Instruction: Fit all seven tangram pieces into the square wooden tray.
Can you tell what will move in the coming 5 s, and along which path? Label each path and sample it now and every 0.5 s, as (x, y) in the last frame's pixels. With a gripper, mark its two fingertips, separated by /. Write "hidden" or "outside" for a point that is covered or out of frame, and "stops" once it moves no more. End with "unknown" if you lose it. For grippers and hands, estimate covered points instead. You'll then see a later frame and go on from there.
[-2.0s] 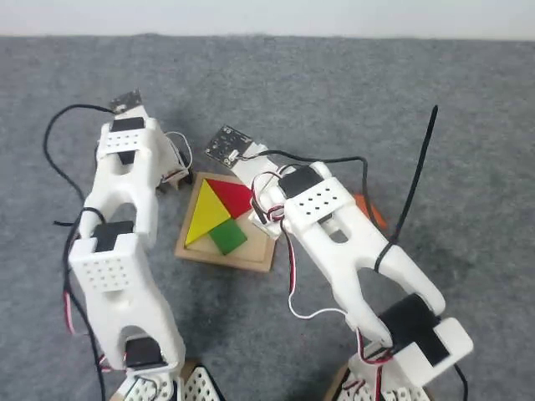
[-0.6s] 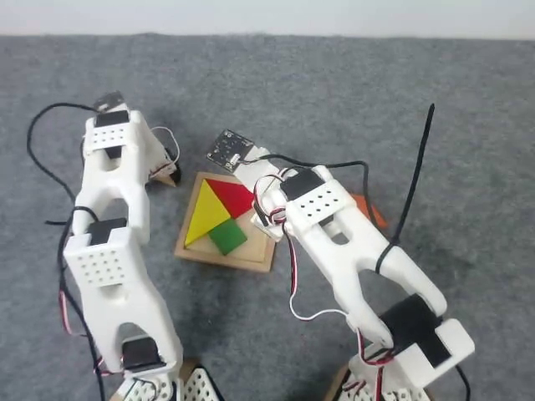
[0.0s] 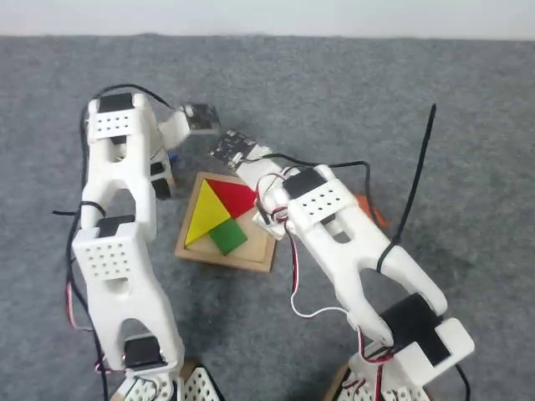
small brown triangle: (166, 176) (167, 175) (167, 175) (167, 175) (167, 175) (168, 175) (169, 175) (169, 175) hidden hidden (214, 236)
left gripper: (160, 166)/(164, 197) (162, 166)/(161, 192) (162, 165)/(160, 190) (163, 165)/(159, 188) (164, 165)/(160, 186) (165, 166)/(161, 185) (165, 166)/(161, 185) (170, 175)/(166, 193) (180, 196)/(177, 216) (190, 218)/(188, 238) (207, 226)/(203, 244)
right gripper: (287, 210)/(273, 223) (294, 203)/(280, 217) (317, 191)/(301, 202) (355, 194)/(337, 202) (363, 195)/(345, 203) stops

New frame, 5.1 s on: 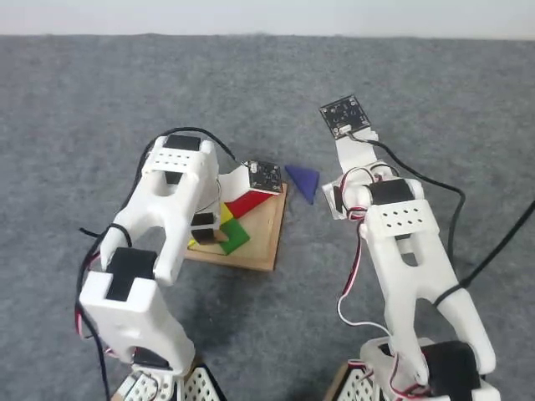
left gripper: (211, 226)/(206, 244) (207, 222)/(204, 241) (184, 196)/(186, 214) (138, 159)/(156, 158) (134, 172)/(152, 170) (130, 185)/(149, 180) (126, 194)/(145, 189) (123, 203)/(141, 197) stops
right gripper: (361, 195)/(344, 203) (361, 195)/(344, 203) (361, 196)/(343, 203) (361, 196)/(344, 203) (367, 193)/(350, 201) (366, 189)/(349, 199) (341, 182)/(324, 193) (316, 174)/(298, 188) stops

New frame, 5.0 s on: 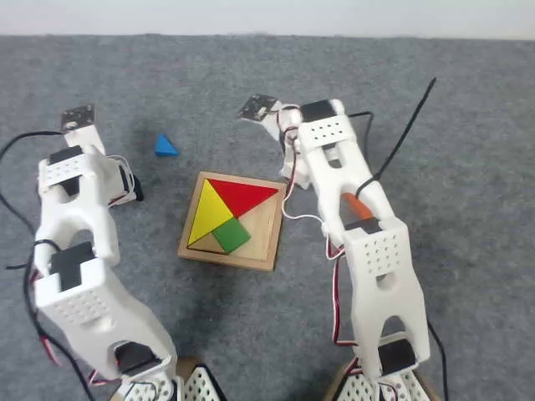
purple triangle: hidden hidden hidden hidden (312, 177) (297, 170) (280, 191) (264, 212) (247, 233) (248, 236) (248, 239)
right gripper: (313, 174)/(297, 189) (312, 175)/(297, 190) (312, 175)/(298, 189) (312, 175)/(298, 189) (318, 168)/(302, 179) (306, 162)/(286, 165) (289, 185)/(269, 184) (271, 207)/(253, 203) (254, 230)/(237, 222) (256, 217)/(237, 211) (257, 205)/(237, 200)

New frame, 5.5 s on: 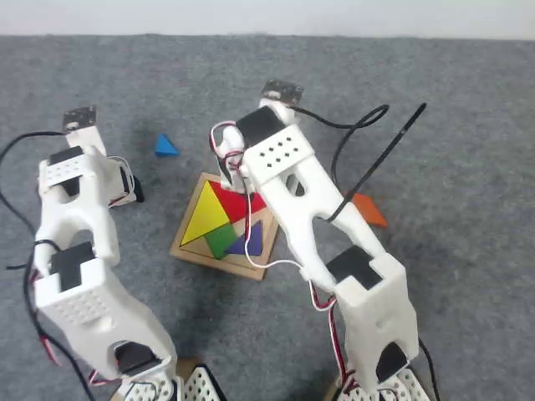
purple triangle: (248, 241) (248, 244) (248, 246) (245, 255) stops
left gripper: (124, 205)/(142, 200) (124, 205)/(142, 200) (124, 205)/(142, 200) (124, 205)/(142, 200) (124, 205)/(142, 200) (123, 202)/(142, 197) (123, 198)/(142, 193) (126, 191)/(145, 184) (143, 166)/(163, 157) (156, 151)/(179, 137) (154, 150)/(177, 134)
right gripper: (258, 193)/(237, 189) (260, 209)/(240, 208) (262, 226)/(243, 227) (254, 238)/(236, 240) (259, 231)/(241, 234) (276, 223)/(258, 228) (296, 216)/(278, 223) (311, 210)/(294, 220) (309, 214)/(292, 223) stops

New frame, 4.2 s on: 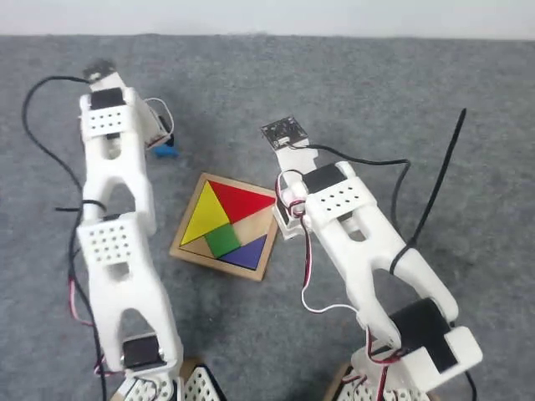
small blue triangle: (166, 147) (165, 147) (164, 148) (157, 157) (156, 159) (157, 159) (157, 160) (157, 158) (151, 161) (143, 160) (135, 158)
left gripper: (150, 155)/(171, 145) (157, 150)/(180, 134) (151, 150)/(174, 134) (147, 160)/(166, 150) (146, 162)/(166, 154) (146, 163)/(168, 155) (146, 164)/(169, 156) (146, 164)/(168, 156) (142, 165)/(161, 157) (131, 157)/(149, 147) (118, 147)/(139, 134)

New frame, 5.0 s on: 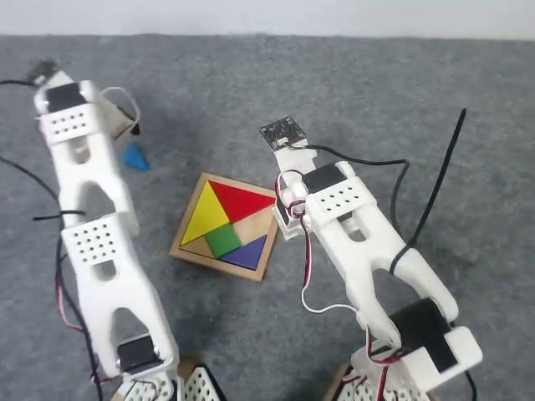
small blue triangle: (135, 158) (134, 160) (132, 162) (128, 165) (128, 169) (130, 172) (128, 175) (126, 177) (132, 176) (133, 174) (134, 171)
left gripper: (118, 145)/(138, 132) (123, 166)/(147, 157) (122, 166)/(144, 156) (118, 168)/(137, 159) (118, 170)/(137, 163) (120, 175)/(140, 169) (119, 179)/(139, 175) (116, 181)/(136, 178) (123, 180)/(143, 177) (123, 178)/(144, 175) (125, 172)/(147, 167)

